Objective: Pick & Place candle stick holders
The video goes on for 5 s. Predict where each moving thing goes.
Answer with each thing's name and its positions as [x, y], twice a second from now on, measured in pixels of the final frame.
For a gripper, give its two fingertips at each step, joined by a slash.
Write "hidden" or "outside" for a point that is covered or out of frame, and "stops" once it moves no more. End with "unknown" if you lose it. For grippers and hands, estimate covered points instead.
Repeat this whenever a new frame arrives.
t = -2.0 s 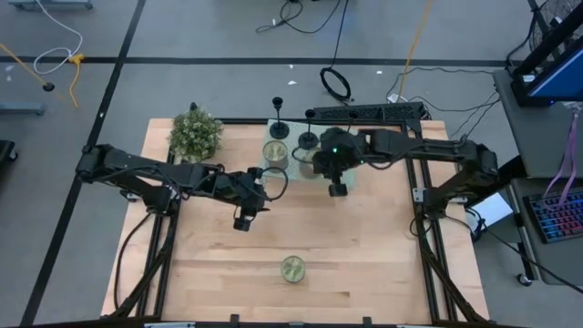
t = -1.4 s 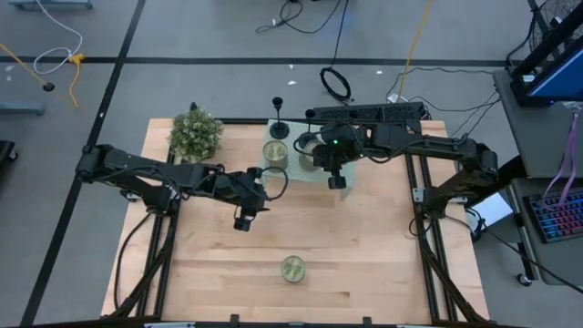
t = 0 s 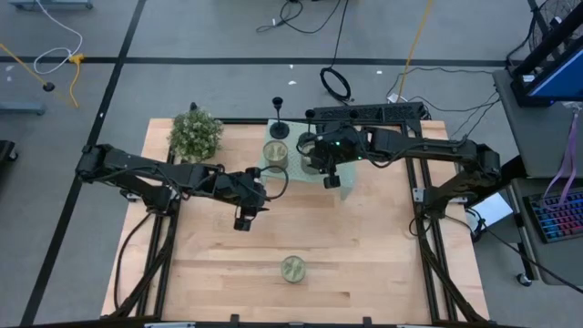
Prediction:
green candle in glass jar: [292, 269] [292, 269] [292, 269] [295, 266] [305, 250] [316, 235] [331, 191] [335, 176] [339, 160] stops
robot's left gripper: [270, 200]/[269, 208] [270, 201]/[269, 209] [271, 205]/[269, 213] [272, 205]/[271, 213] [271, 207]/[270, 215] [271, 207]/[269, 215] [272, 207]/[270, 215] [272, 207]/[270, 215] [272, 207]/[270, 215] [276, 206]/[274, 214] [258, 179]/[258, 188]
robot's right gripper: [307, 163]/[306, 155] [316, 216]/[311, 208] [316, 274]/[310, 267] [306, 282]/[301, 277] [308, 274]/[306, 272] [322, 261]/[322, 261] [337, 193]/[337, 193] [340, 171]/[340, 171] [338, 164]/[338, 162] [340, 164]/[340, 162] [346, 160]/[346, 158]

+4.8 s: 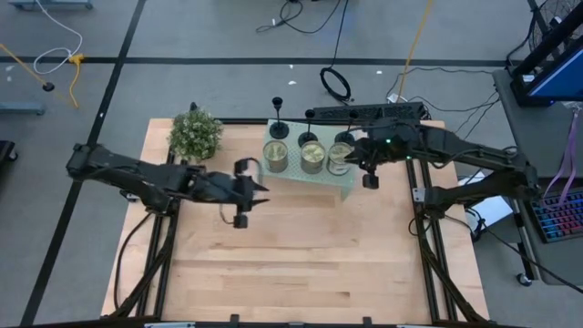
robot's left gripper: [270, 191]/[270, 199] [219, 147]/[222, 156] [197, 151]/[197, 152] [203, 157]/[203, 157] [221, 172]/[221, 173] [224, 175]/[225, 176] [228, 187]/[228, 189] [228, 202]/[228, 204] stops
robot's right gripper: [345, 160]/[345, 158] [350, 164]/[350, 160] [361, 172]/[360, 166] [371, 177]/[371, 177] [375, 180]/[375, 180] [369, 184]/[369, 184] stops

